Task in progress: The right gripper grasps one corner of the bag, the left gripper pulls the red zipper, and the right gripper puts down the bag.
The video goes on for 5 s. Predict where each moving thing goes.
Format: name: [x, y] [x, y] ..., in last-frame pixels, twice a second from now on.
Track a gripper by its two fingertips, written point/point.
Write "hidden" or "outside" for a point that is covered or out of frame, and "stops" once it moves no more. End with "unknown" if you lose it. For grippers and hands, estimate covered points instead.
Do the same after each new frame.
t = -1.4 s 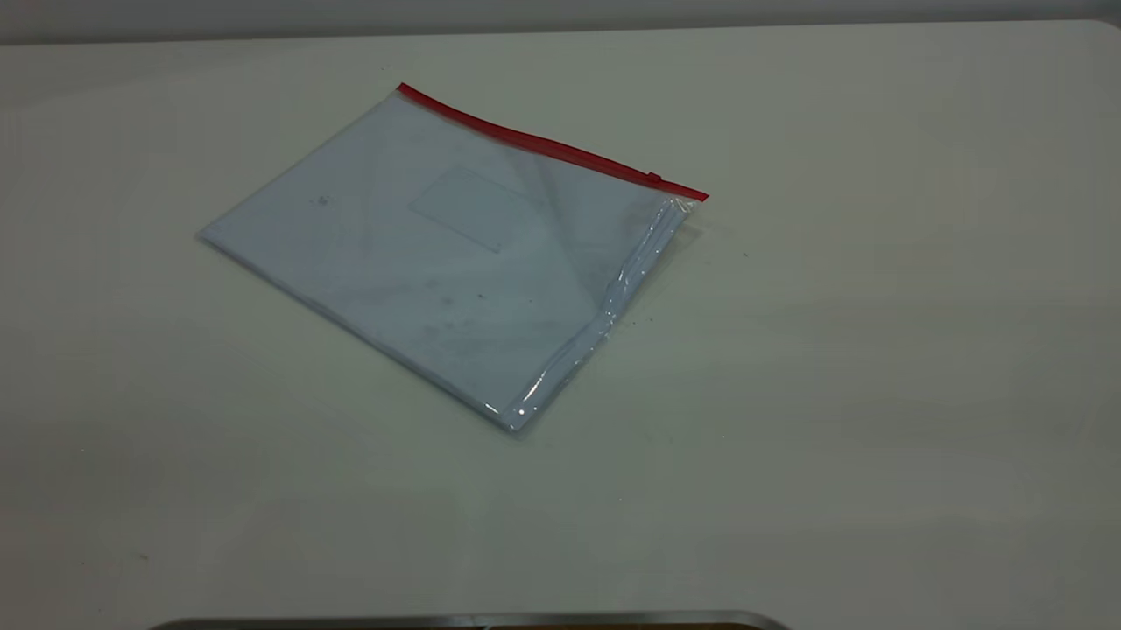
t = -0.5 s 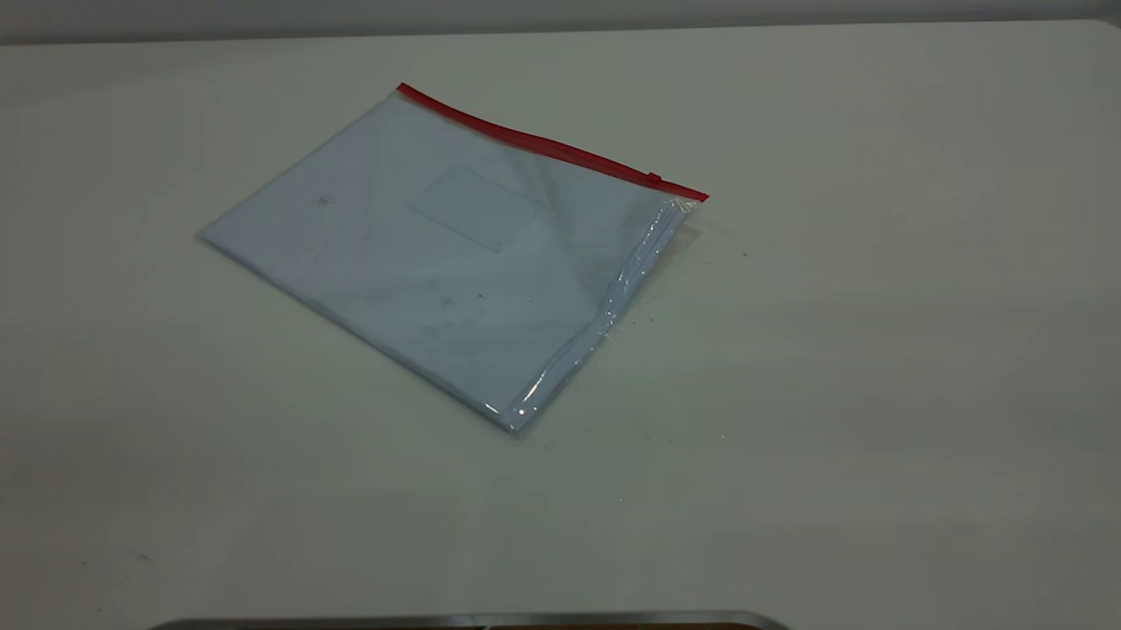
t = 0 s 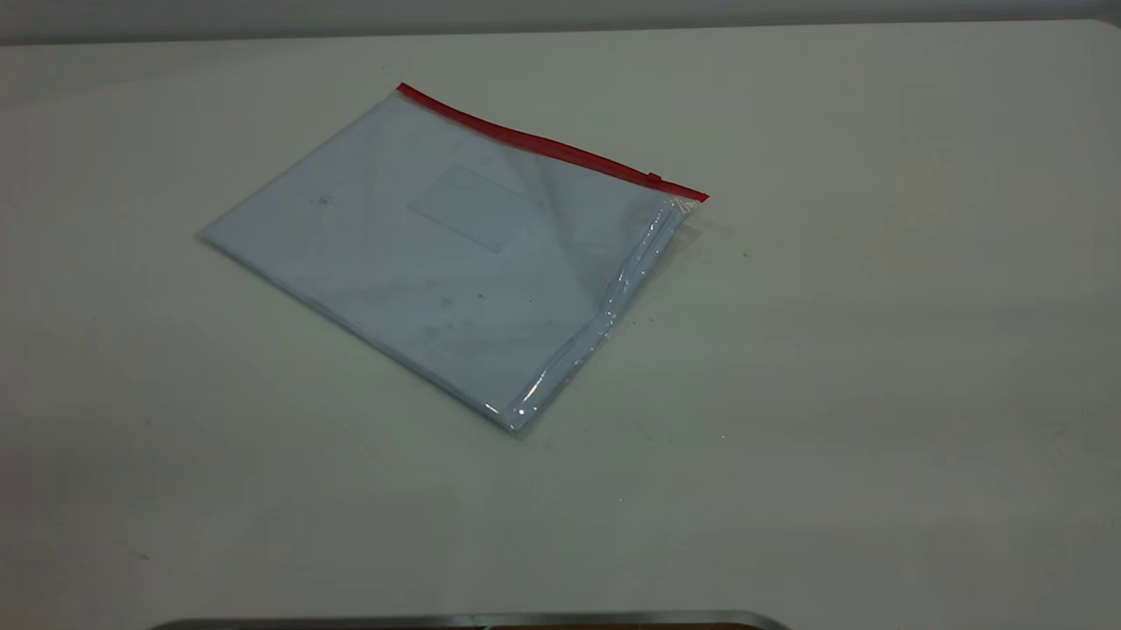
clear plastic bag with red zipper: [459, 248] [459, 248] [459, 248] [459, 248] [459, 248] [459, 248] [458, 247] [451, 270] [484, 350] [446, 309] [411, 306]
robot's left gripper: outside outside outside outside outside outside outside outside outside outside [430, 20]/[442, 21]
robot's right gripper: outside outside outside [959, 101]/[1017, 117] [751, 166]/[783, 187] [676, 194]/[707, 209] [646, 204]/[678, 221] [627, 220]/[630, 221] [725, 276]/[727, 276] [598, 183]/[600, 182] [535, 179]/[537, 178]

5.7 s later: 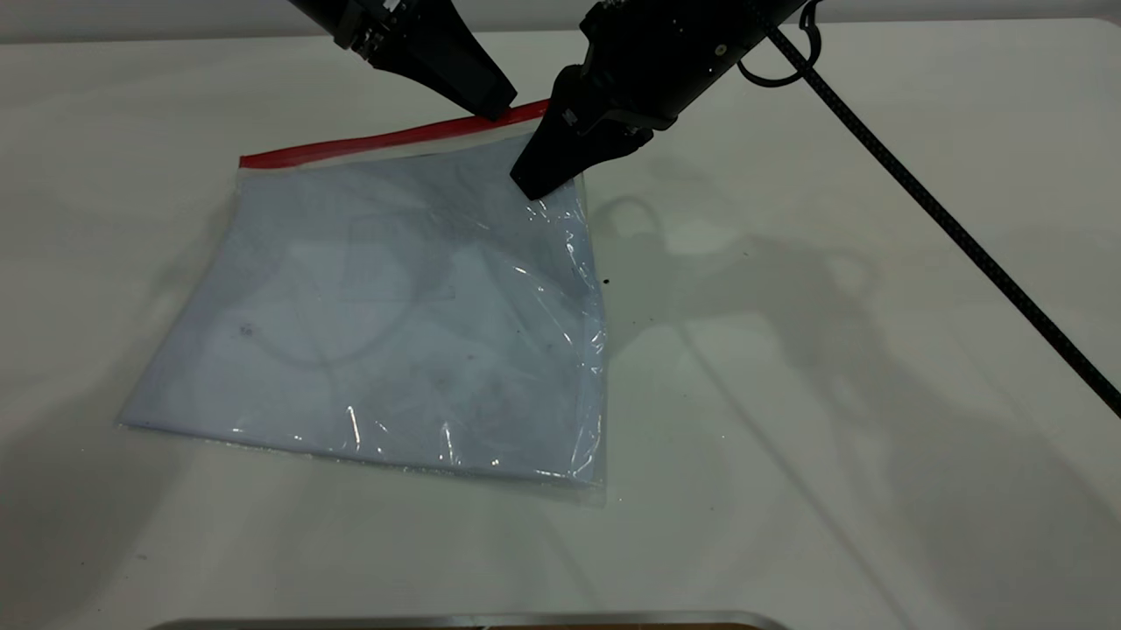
clear plastic bag with red zipper: [396, 306] [392, 304] [388, 301] [387, 301] [387, 301] [387, 296] [422, 268] [469, 248] [484, 239] [496, 229] [545, 279]
robot's left gripper: [502, 100]/[511, 104] [504, 101]/[510, 104] [508, 76]/[514, 79] [509, 102]/[514, 104] [497, 117]/[499, 119] [500, 114]/[501, 115] [493, 87]/[494, 87] [406, 82]/[406, 82] [254, 141]/[256, 141] [207, 159]/[210, 159] outside
robot's right gripper: [526, 181]/[528, 180] [521, 176]/[522, 175] [517, 173]/[519, 172] [517, 173]/[519, 172] [516, 167]/[518, 166] [517, 164]/[518, 163] [544, 113]/[546, 112] [588, 53]/[590, 52] [616, 34]/[618, 34] [620, 31]/[622, 31] [662, 73]/[687, 70]

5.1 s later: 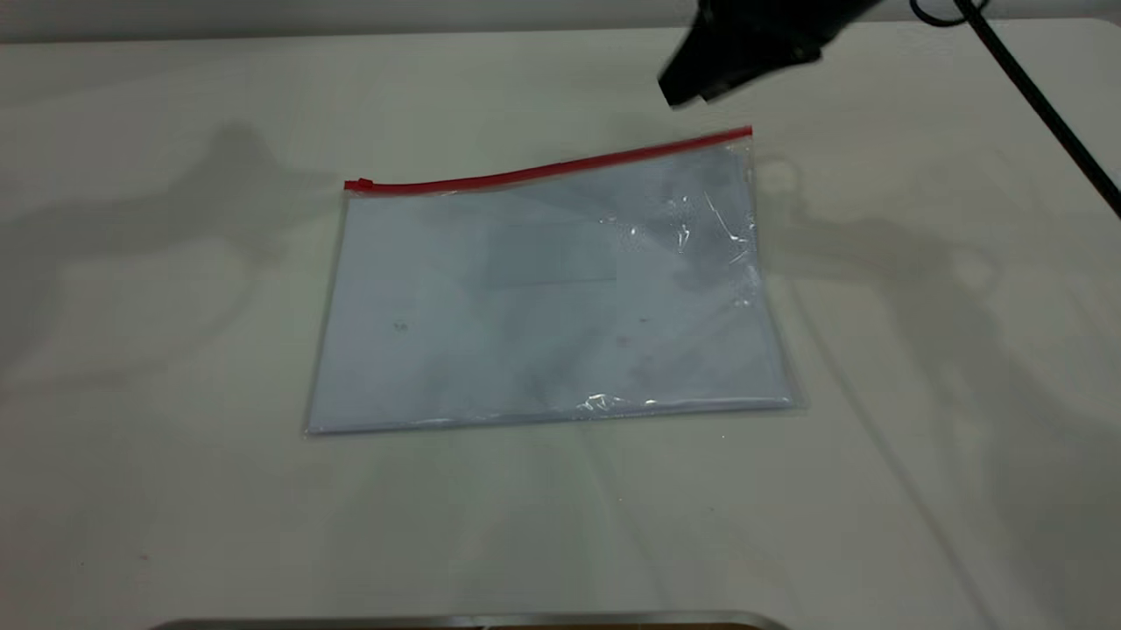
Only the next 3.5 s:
robot's right gripper: [670, 93]/[703, 89] [829, 136]/[870, 145] outside outside outside outside outside outside

